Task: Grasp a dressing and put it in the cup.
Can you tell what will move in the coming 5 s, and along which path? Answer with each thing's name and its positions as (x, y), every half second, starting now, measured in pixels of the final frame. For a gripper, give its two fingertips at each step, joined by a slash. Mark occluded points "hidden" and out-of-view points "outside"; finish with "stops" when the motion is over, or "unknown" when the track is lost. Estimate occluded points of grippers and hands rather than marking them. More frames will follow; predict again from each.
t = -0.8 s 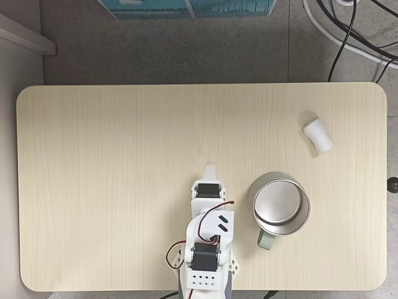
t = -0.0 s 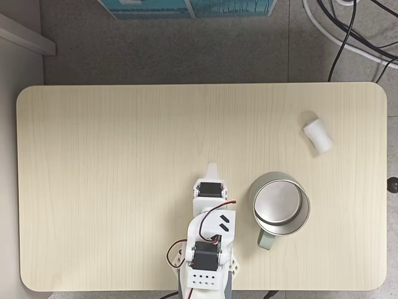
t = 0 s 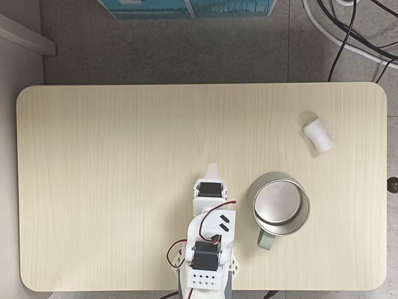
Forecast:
white gauze dressing roll: (318, 136) (318, 136) (318, 136) (318, 136) (318, 136) hidden (332, 146) (290, 189) (286, 199) (284, 202) (272, 204)
white robot gripper: (212, 163)/(212, 164) (251, 150)/(250, 152) (298, 136)/(290, 145) (351, 122)/(321, 149) (349, 122)/(315, 147) (333, 130)/(316, 145) (337, 138)/(327, 150) (299, 185)/(289, 196) (294, 195)/(285, 206) (300, 195)/(285, 209) (310, 188)/(284, 211)

